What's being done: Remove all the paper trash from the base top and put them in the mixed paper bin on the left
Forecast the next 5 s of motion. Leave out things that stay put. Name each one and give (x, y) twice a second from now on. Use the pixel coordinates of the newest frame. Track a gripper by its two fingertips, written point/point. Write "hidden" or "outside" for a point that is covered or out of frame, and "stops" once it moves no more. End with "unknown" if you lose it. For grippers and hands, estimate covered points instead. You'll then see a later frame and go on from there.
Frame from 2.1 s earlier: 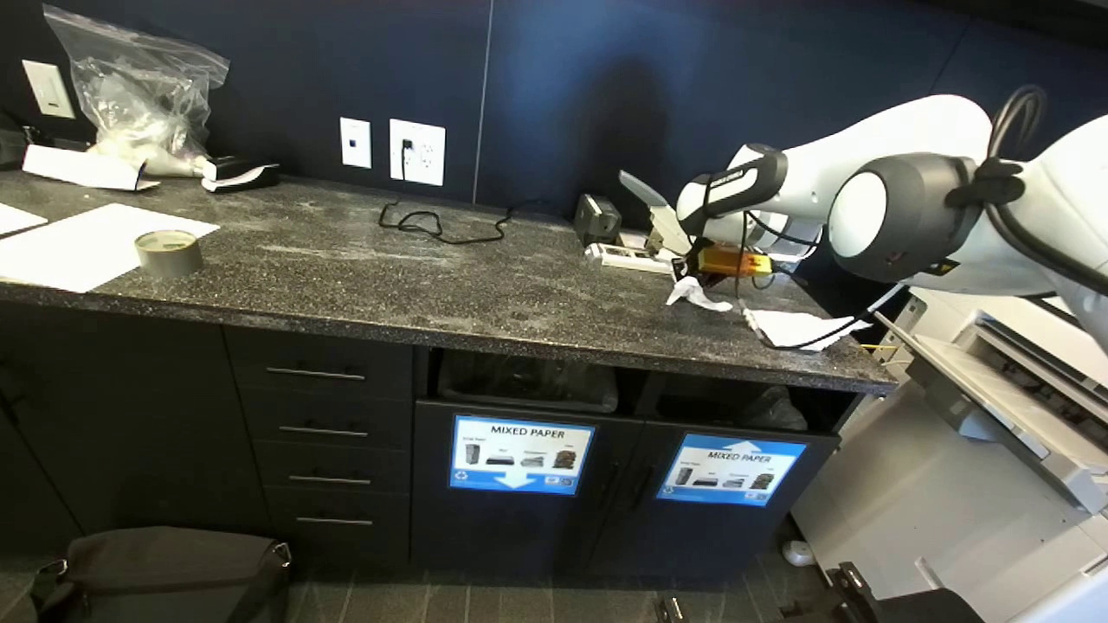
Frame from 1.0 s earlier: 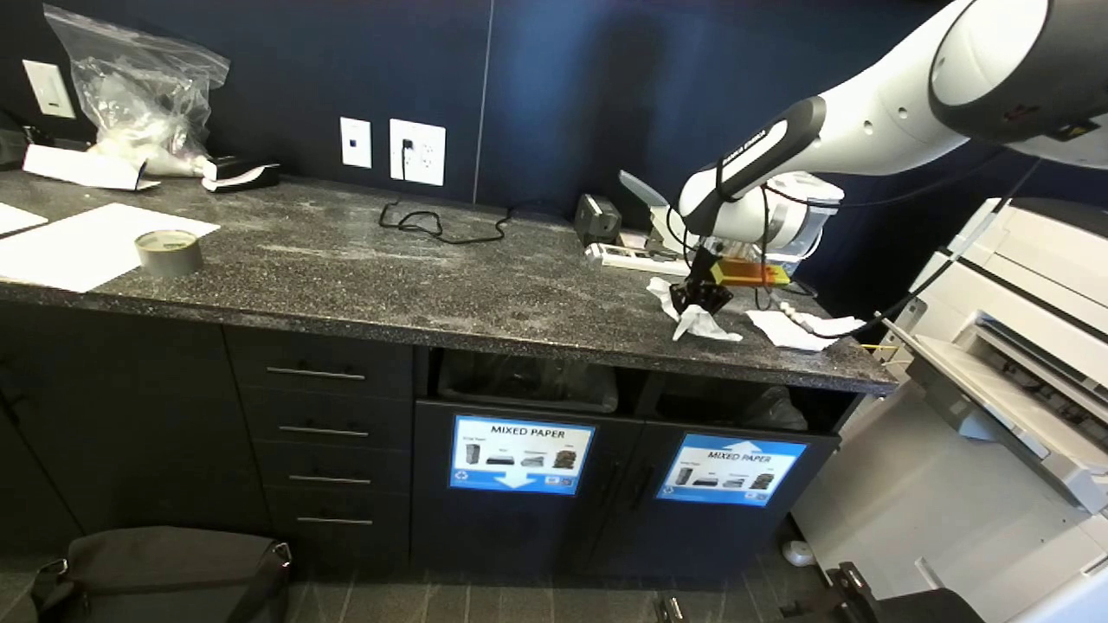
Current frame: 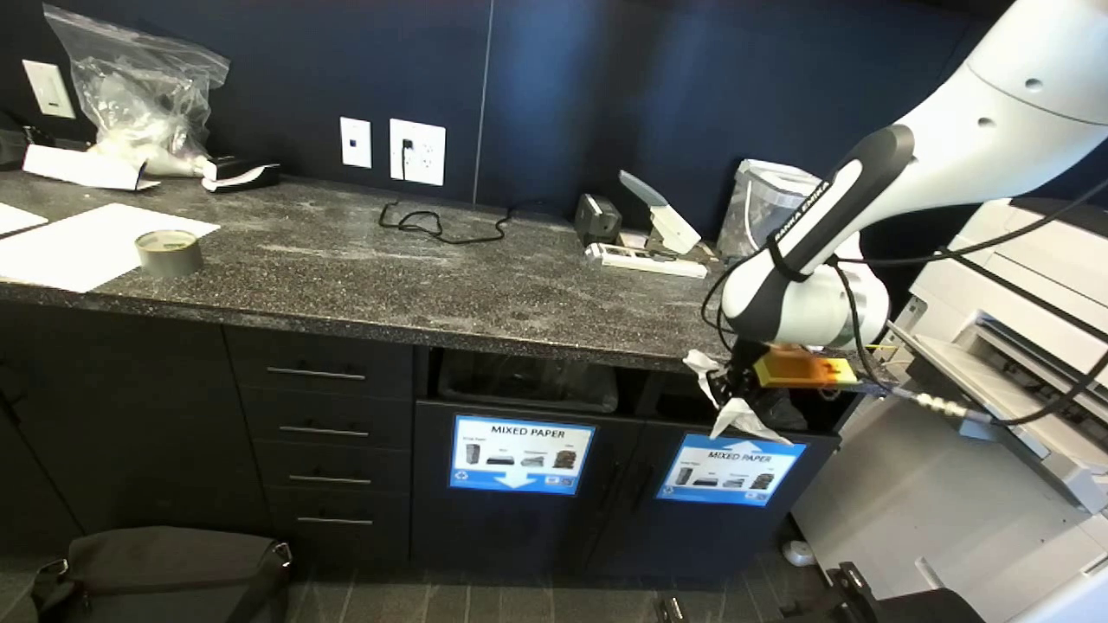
long crumpled white paper: (734, 403) (737, 433) (717, 434) hidden hidden hidden hidden hidden hidden hidden hidden
gripper: (728, 414)/(723, 414) (731, 438)/(726, 438) (718, 433)/(712, 433) (707, 416)/(701, 416) (698, 402)/(692, 402) (694, 392)/(689, 392) (686, 395)/(682, 394) (681, 397)/(676, 396) (688, 399)/(673, 396) (715, 405)/(679, 397) (709, 406)/(671, 397)

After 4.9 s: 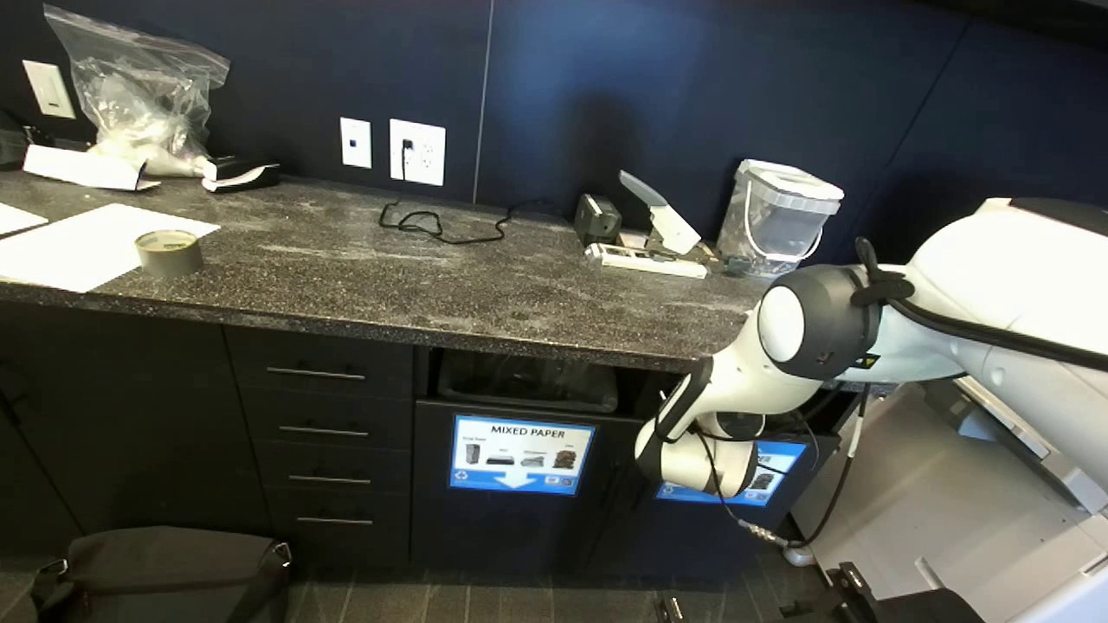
gripper: (714, 406)/(676, 397) (696, 410)/(659, 402) (699, 406)/(662, 401) (705, 405)/(667, 405) (699, 400)/(661, 404) (759, 382)/(716, 385) (823, 324)/(775, 323) (847, 309)/(796, 303) (834, 326)/(786, 313) (830, 331)/(789, 313) (828, 325)/(796, 304)

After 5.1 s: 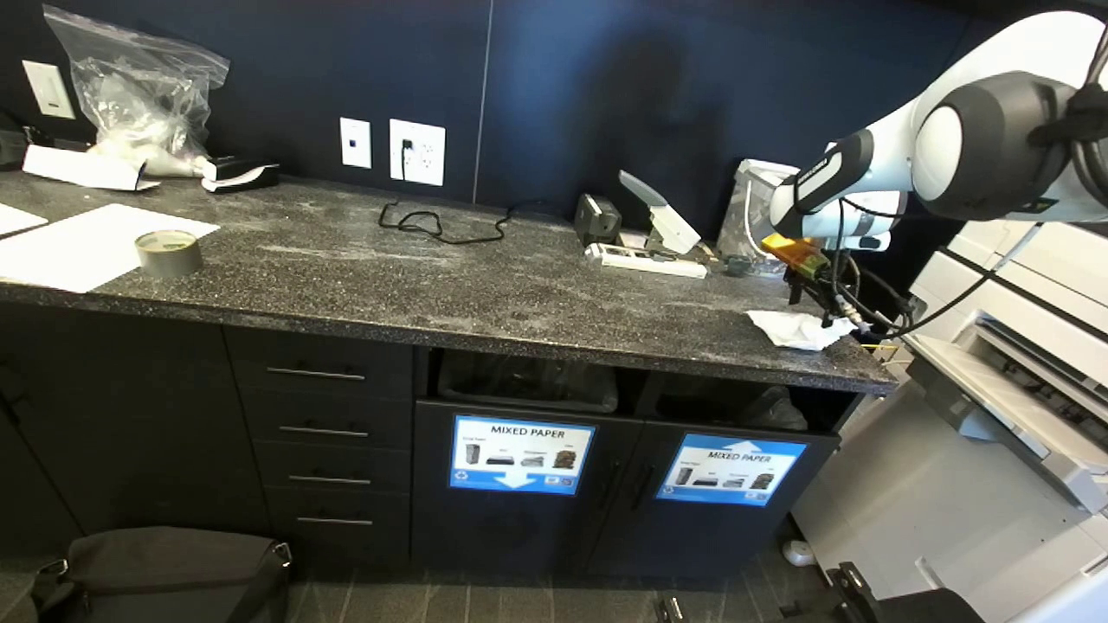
white paper napkin: (802, 329) (798, 329) (796, 329) (778, 324) (760, 319) (742, 316) (733, 331) (737, 359) (734, 400) (723, 447) (712, 451)
gripper: (828, 325)/(797, 304) (831, 340)/(804, 319) (826, 350)/(801, 331) (810, 340)/(800, 333) (782, 330)/(778, 328) (753, 326)/(750, 325) (733, 340)/(729, 339) (735, 360)/(731, 360) (726, 401)/(722, 401) (713, 435)/(709, 436) (707, 433)/(704, 433)

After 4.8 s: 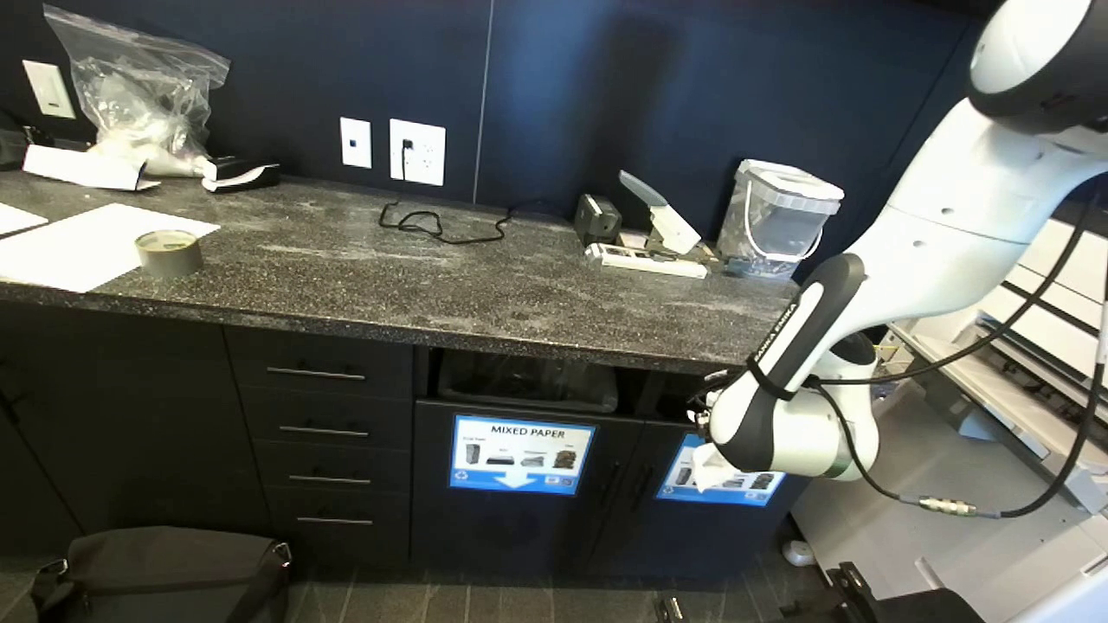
gripper: (708, 437)/(704, 437) (707, 421)/(703, 421) (703, 408)/(700, 408) (700, 406)/(696, 406) (697, 398)/(694, 397) (700, 394)/(686, 392) (699, 394)/(667, 389) (727, 399)/(689, 392) (719, 403)/(682, 393) (696, 409)/(680, 404) (697, 404)/(693, 403)

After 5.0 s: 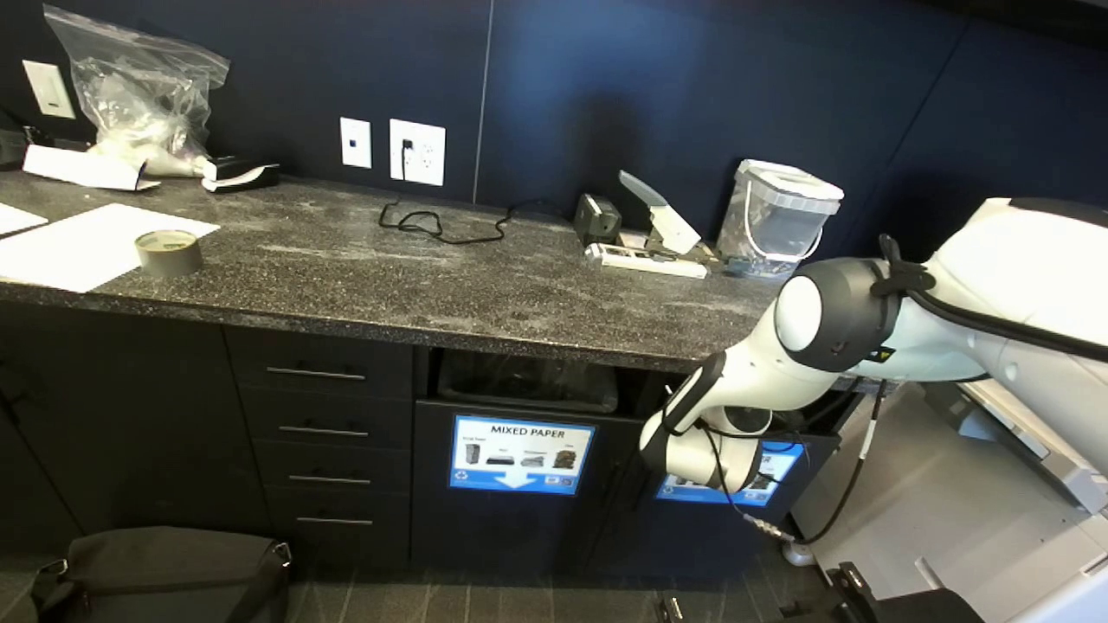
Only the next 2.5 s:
gripper: (697, 404)/(693, 403) (699, 398)/(696, 397) (687, 398)/(680, 393) (702, 406)/(677, 389) (707, 410)/(674, 390) (701, 405)/(666, 391)

